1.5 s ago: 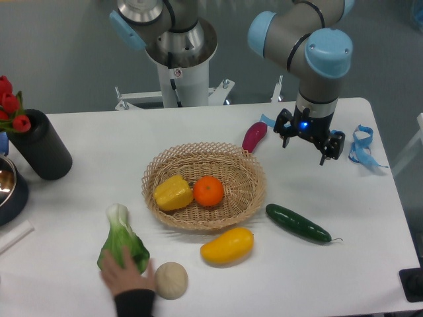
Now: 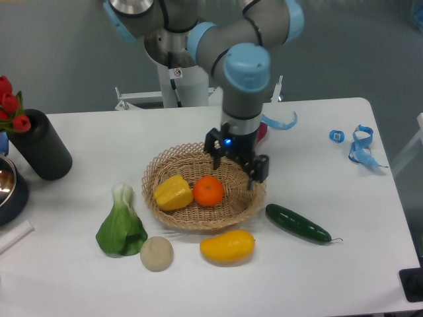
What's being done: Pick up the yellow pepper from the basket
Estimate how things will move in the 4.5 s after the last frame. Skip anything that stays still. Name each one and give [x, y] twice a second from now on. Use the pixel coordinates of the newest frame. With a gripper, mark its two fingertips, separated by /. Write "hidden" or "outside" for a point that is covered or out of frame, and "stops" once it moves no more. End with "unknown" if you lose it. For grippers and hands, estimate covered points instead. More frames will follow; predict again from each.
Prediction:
yellow pepper: [173, 193] [173, 193] [173, 193] [173, 193] [171, 195] [172, 197] [182, 188] [231, 172] [287, 161] [305, 161]
gripper: [250, 185]/[219, 168] [211, 200]/[185, 178] [191, 207]/[166, 184] [190, 204]/[166, 181] [185, 205]/[162, 182] [184, 202]/[170, 188] [191, 190]/[178, 179] [248, 175]/[230, 166] [299, 162]/[280, 154] [328, 159]/[308, 151]

